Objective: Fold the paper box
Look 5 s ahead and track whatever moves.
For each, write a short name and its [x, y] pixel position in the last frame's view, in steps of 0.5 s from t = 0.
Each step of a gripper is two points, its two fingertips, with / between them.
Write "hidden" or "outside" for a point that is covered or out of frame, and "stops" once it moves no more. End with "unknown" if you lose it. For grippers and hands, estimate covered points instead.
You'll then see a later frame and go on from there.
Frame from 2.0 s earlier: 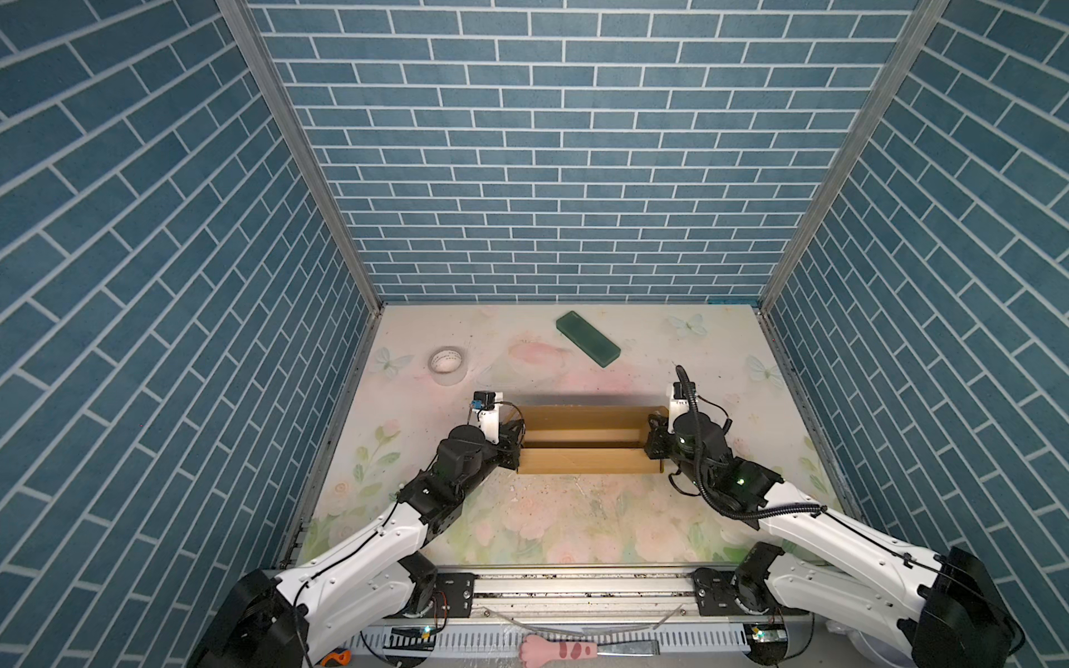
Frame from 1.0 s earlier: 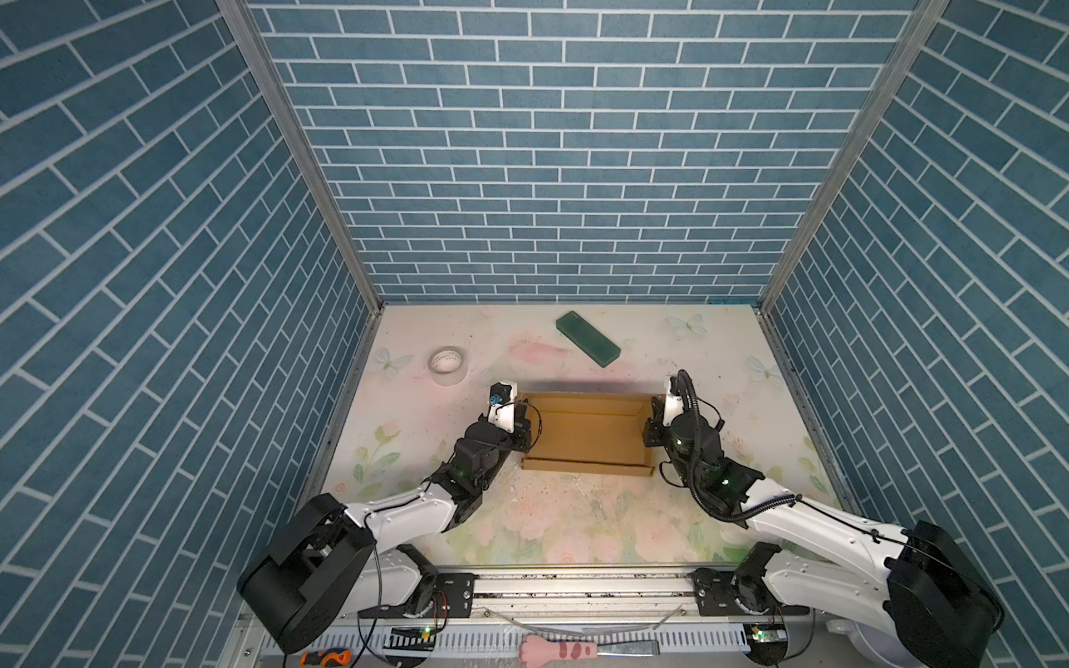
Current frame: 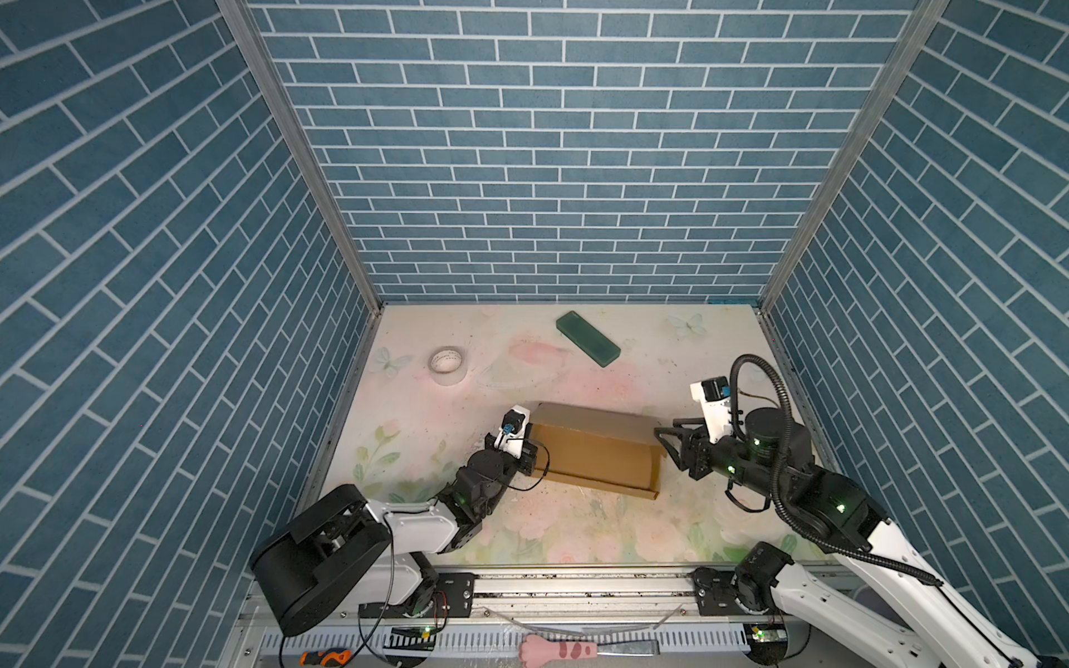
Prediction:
brown cardboard box: [596, 448] [596, 446] [590, 439] [590, 443] [591, 441] [591, 439] [591, 438] [591, 430] [586, 412] [582, 408] [578, 405]
robot's left gripper: [532, 420]/[532, 421] [531, 424]/[533, 425] [505, 433]/[522, 440] [492, 415]/[521, 424] [533, 393]/[559, 403] [534, 403]/[546, 404] [537, 405]/[545, 405] [527, 405]/[541, 404] [503, 362]/[531, 374] [543, 394]/[551, 437] [556, 395]/[554, 418]
robot's right gripper: [655, 430]/[672, 422] [620, 422]/[630, 420] [609, 445]/[616, 444] [607, 449]/[618, 448] [638, 432]/[663, 440] [642, 456]/[662, 479] [634, 439]/[650, 465] [630, 437]/[640, 455] [635, 409]/[638, 424] [634, 391]/[633, 411] [631, 401]/[631, 423]

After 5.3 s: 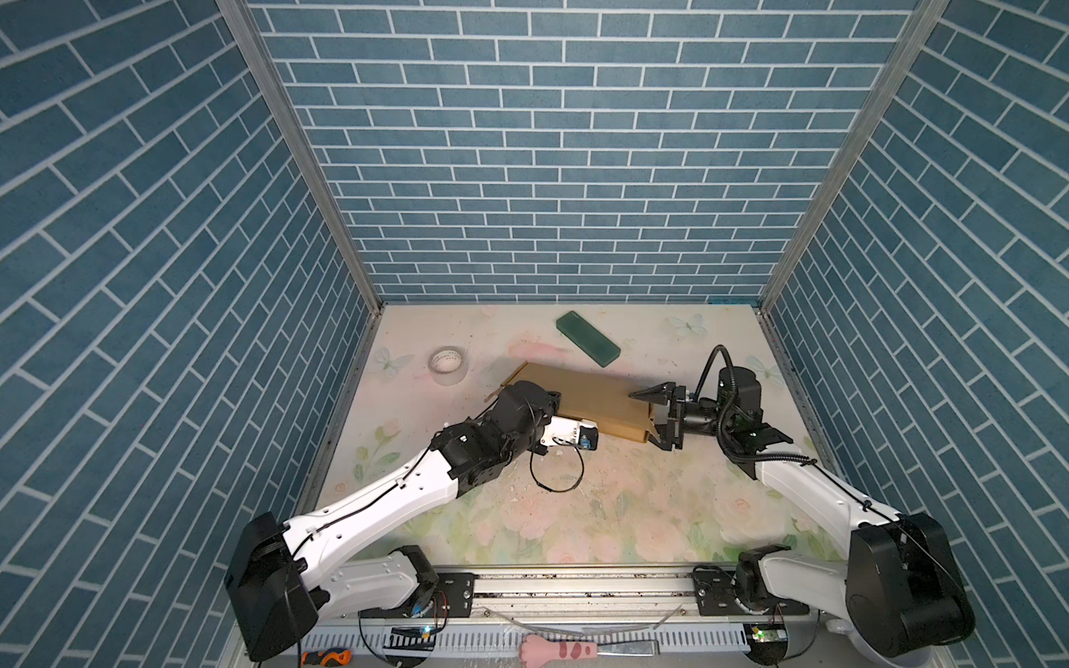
robot's right gripper: [631, 394]/[630, 425] [678, 366]/[681, 391] [658, 393]/[675, 398] [645, 395]/[659, 400] [647, 401]/[651, 402] [652, 396]/[668, 400] [660, 396]/[669, 395] [655, 396]/[656, 396] stops

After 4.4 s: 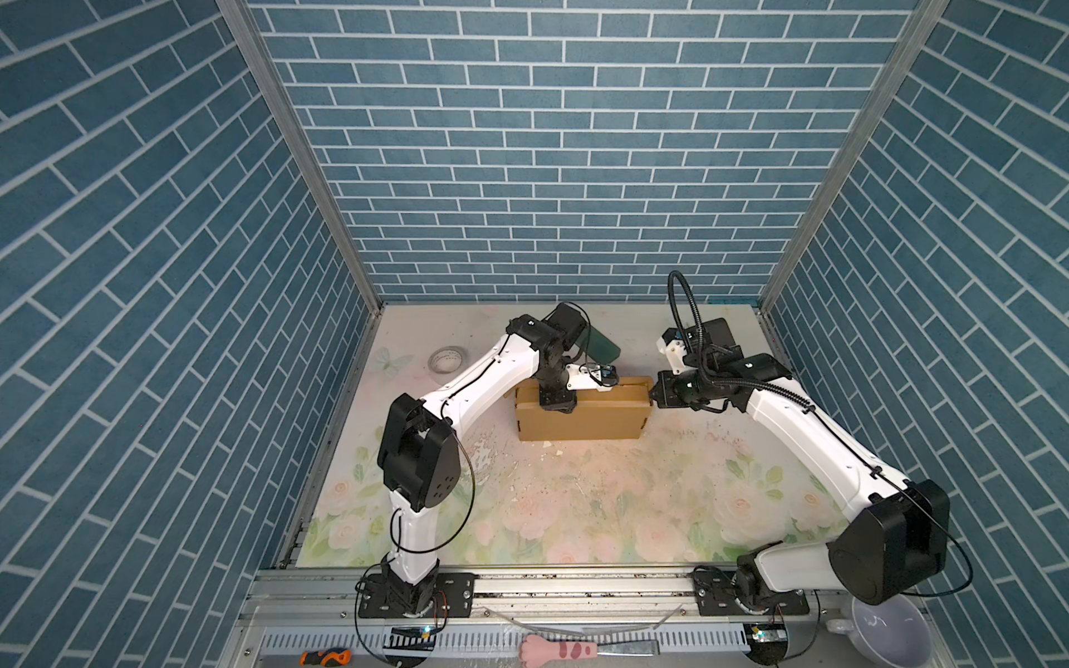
robot's left gripper: [568, 394]/[569, 412] [568, 392]/[570, 410] [569, 392]/[570, 410] [569, 392]/[570, 410] [569, 392]/[570, 410] [569, 392]/[570, 410] [569, 391]/[570, 409] [571, 365]/[573, 392] [536, 350]/[546, 367] [507, 378]/[527, 385] [515, 394]/[522, 395]

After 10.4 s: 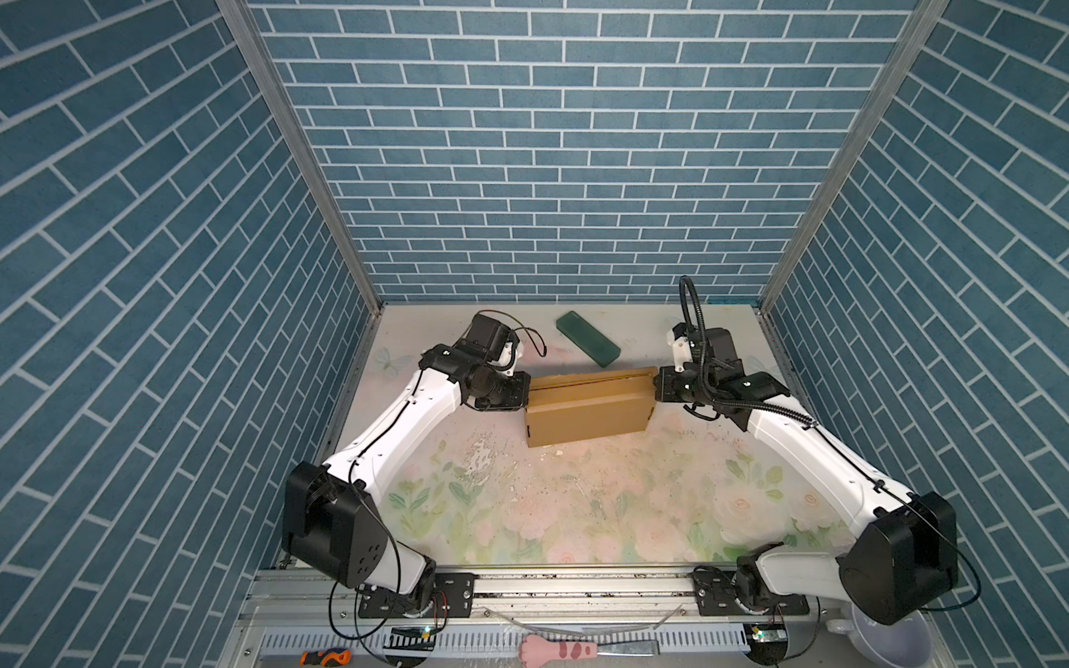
robot's right gripper: [655, 381]/[656, 381] [654, 382]/[655, 382] [654, 382]/[655, 382] [655, 382]/[655, 382] [655, 382]/[655, 382] [655, 382]/[655, 382] [655, 383]/[656, 383] [656, 385]/[656, 385] [649, 393]/[660, 392] [648, 388]/[676, 379] [624, 411]/[640, 372]

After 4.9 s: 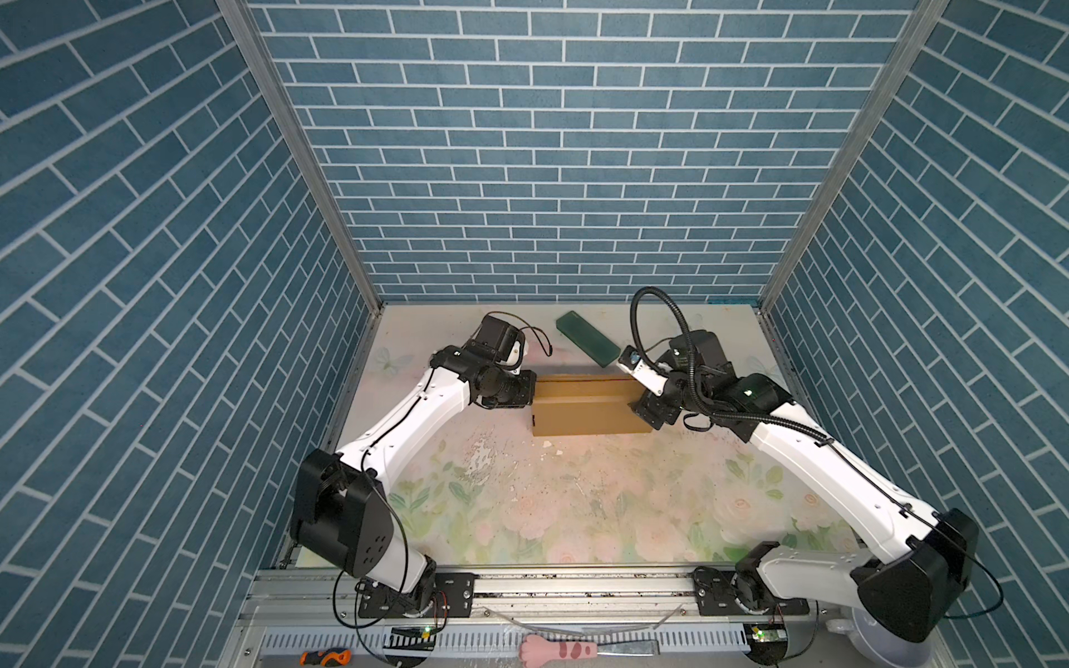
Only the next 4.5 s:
robot's left gripper: [530, 398]/[531, 398] [531, 398]/[532, 398] [532, 398]/[532, 398] [532, 398]/[533, 398] [532, 398]/[533, 398] [533, 394]/[534, 394] [528, 396]/[534, 396] [521, 390]/[536, 388] [532, 375]/[541, 373] [533, 387]/[541, 385]
robot's right gripper: [631, 405]/[652, 368] [603, 408]/[608, 369] [593, 397]/[595, 374] [591, 409]/[596, 375] [591, 404]/[595, 374] stops

